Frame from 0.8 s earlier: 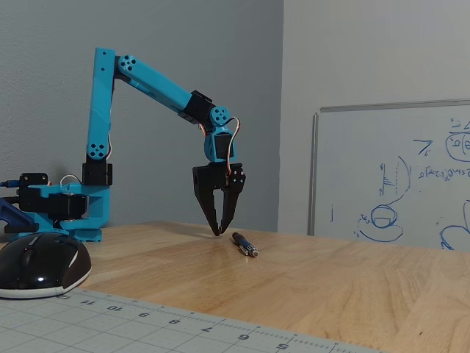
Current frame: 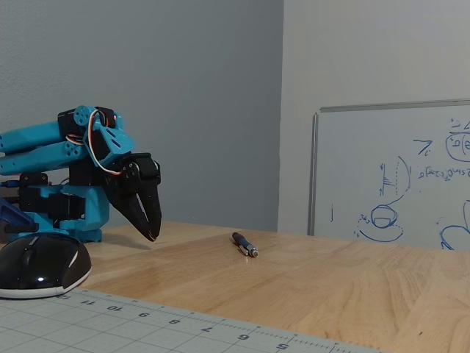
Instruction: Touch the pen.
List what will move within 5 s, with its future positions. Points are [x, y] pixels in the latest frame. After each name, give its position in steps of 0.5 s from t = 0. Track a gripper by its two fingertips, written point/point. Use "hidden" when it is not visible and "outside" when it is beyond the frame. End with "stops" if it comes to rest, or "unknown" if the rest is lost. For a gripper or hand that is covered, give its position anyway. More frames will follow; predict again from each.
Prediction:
gripper: [155, 240]/[155, 240] [156, 240]/[156, 240] [178, 205]/[178, 205] [221, 187]/[221, 187] [235, 211]/[235, 211] [239, 222]/[240, 222] [237, 229]/[237, 229] [243, 229]/[243, 229] [244, 237]/[245, 237] stops

